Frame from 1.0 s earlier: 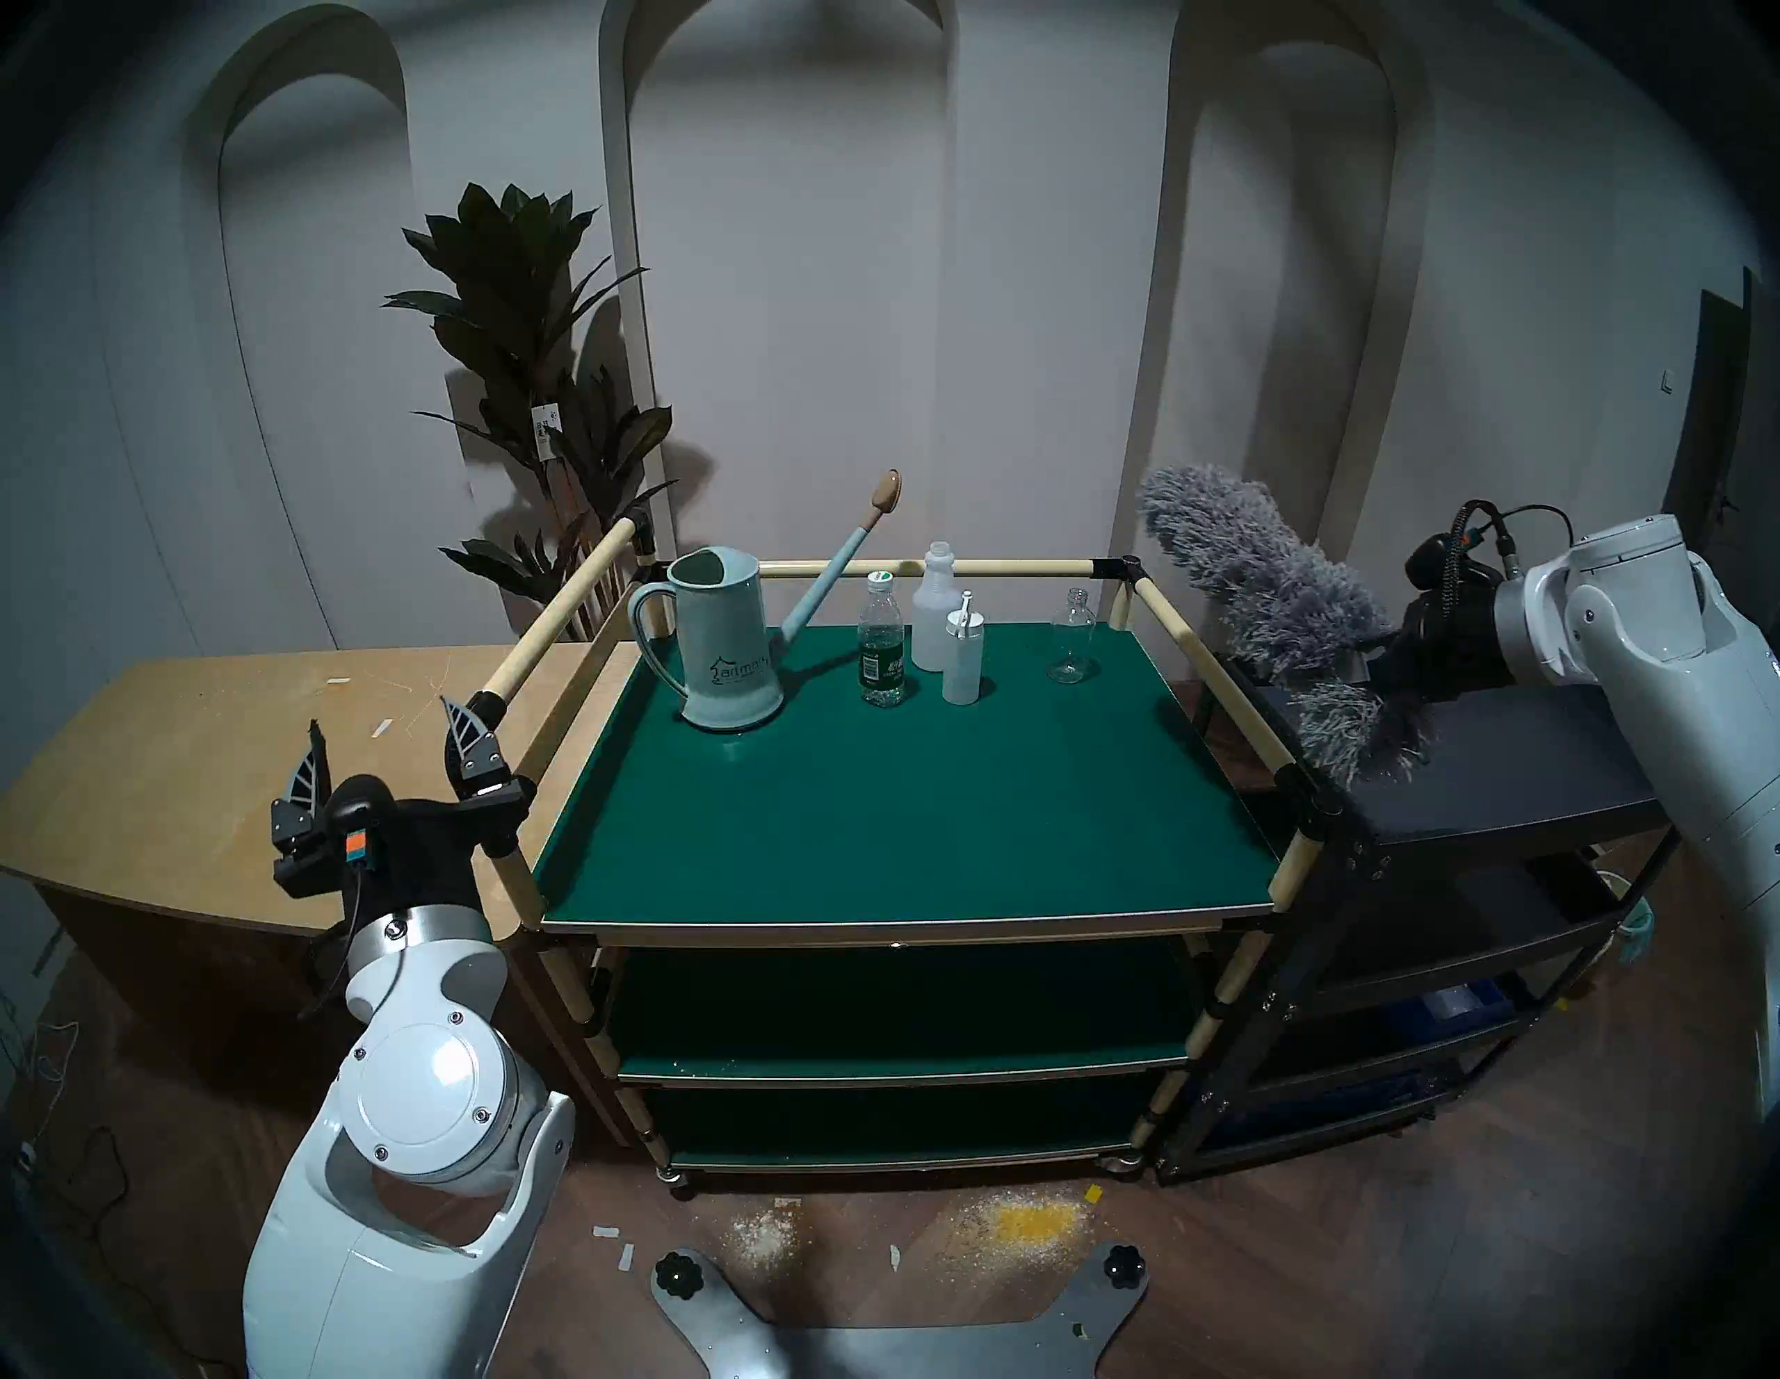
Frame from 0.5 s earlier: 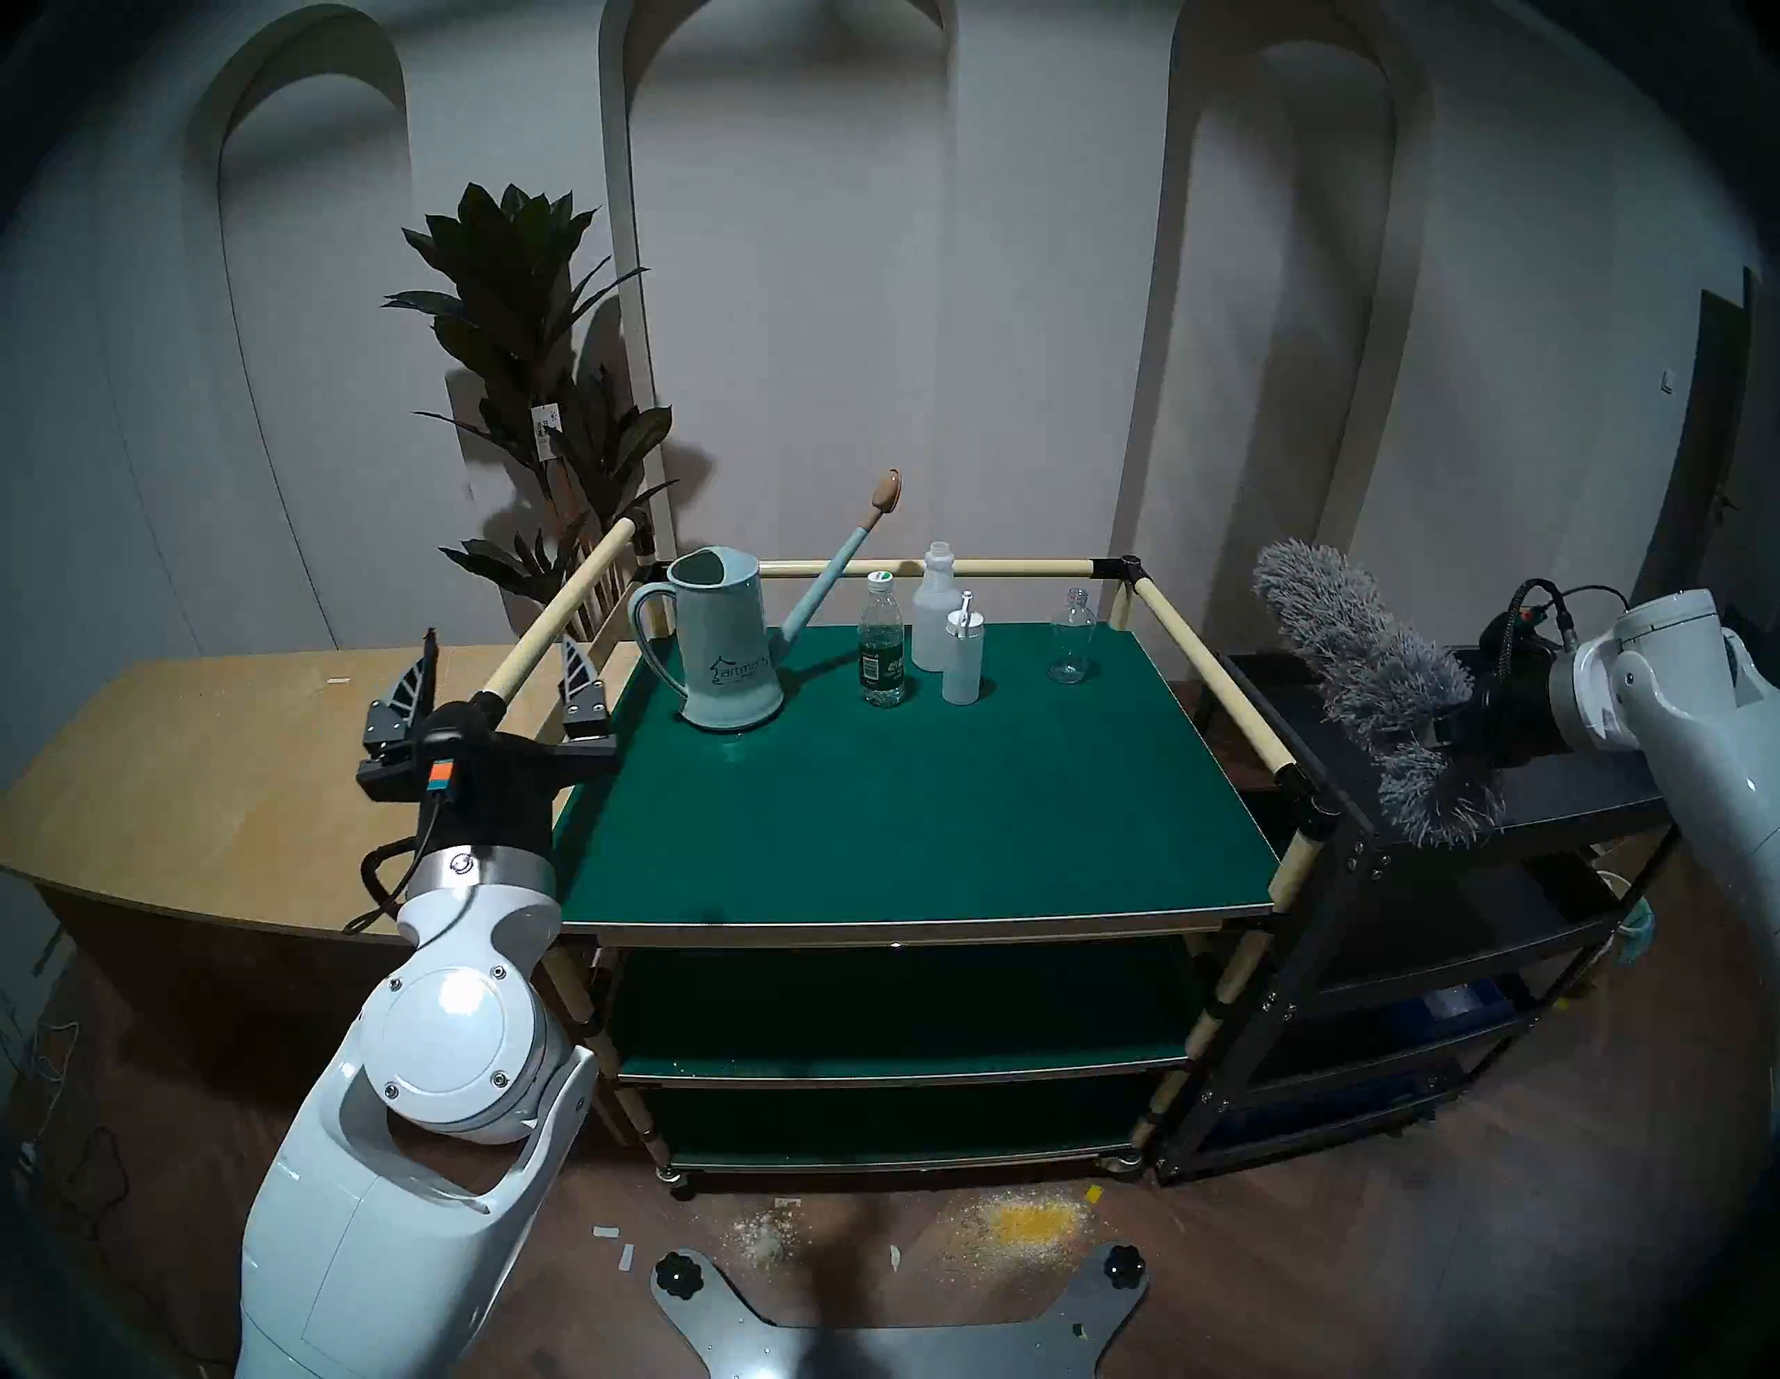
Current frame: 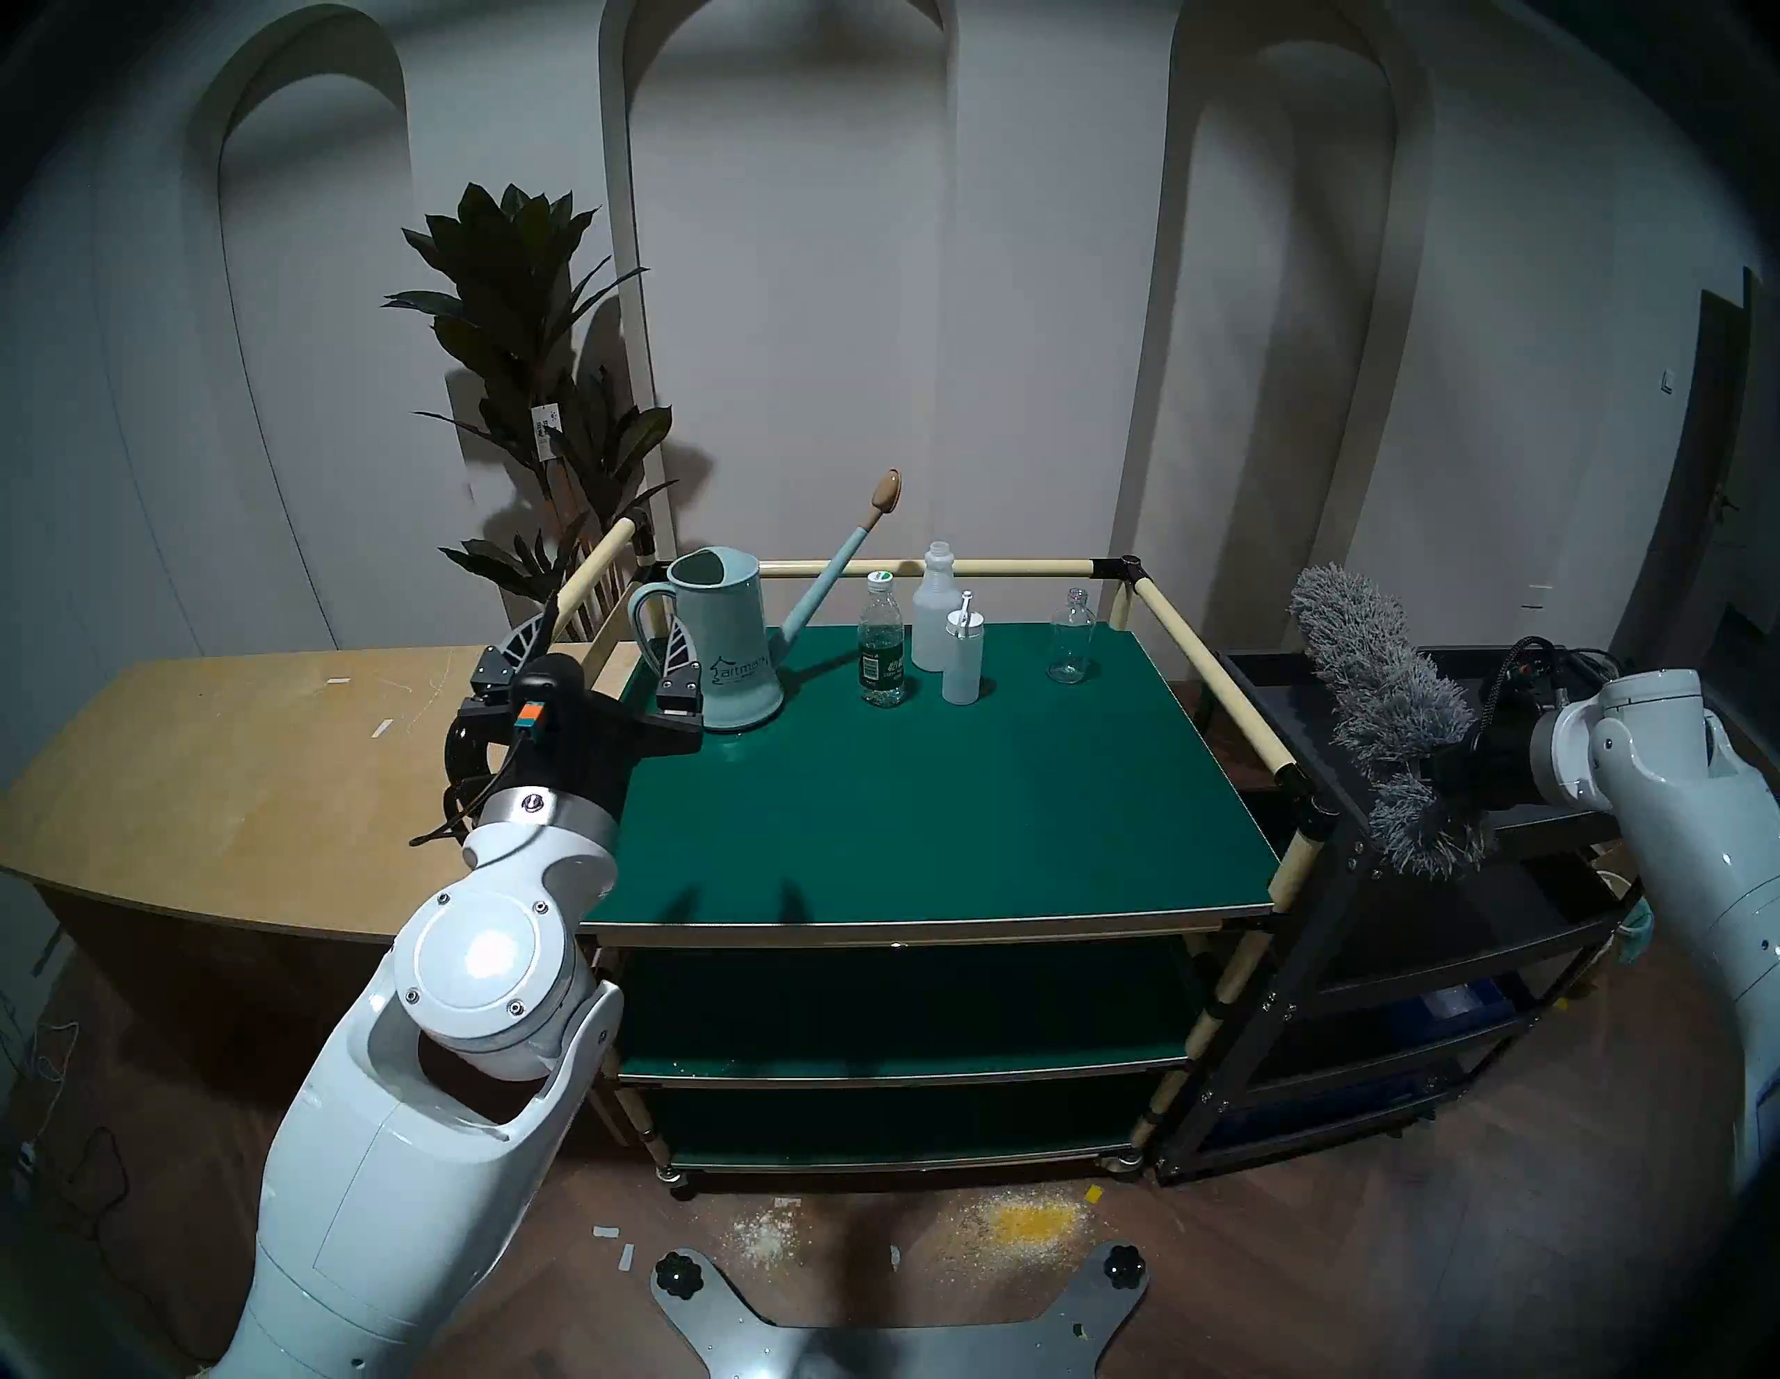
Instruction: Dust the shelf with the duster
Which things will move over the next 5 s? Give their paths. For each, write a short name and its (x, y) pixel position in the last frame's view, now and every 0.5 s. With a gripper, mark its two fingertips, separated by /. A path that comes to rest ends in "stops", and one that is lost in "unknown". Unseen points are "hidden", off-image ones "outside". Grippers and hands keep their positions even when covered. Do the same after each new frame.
grey fluffy duster: (1393, 717) (1361, 744) (1335, 765) stops
robot's left gripper: (555, 614)/(665, 623) (581, 592)/(686, 600) (570, 582)/(676, 588) (562, 580)/(669, 584) (565, 580)/(672, 583) (586, 585)/(690, 590) (606, 601)/(706, 610) (607, 624)/(701, 642) (609, 626)/(701, 646) (609, 654)/(695, 662) (634, 669)/(714, 677)
robot's right gripper: (1395, 764)/(1392, 764) (1347, 796)/(1344, 796) (1340, 796)/(1337, 796) (1348, 775)/(1343, 775) (1374, 762)/(1315, 769) (1411, 714)/(1352, 719) (1396, 625)/(1340, 624) (1263, 684)/(1211, 678) (1216, 686)/(1161, 671) (1178, 713)/(1114, 693) (1181, 707)/(1108, 685)

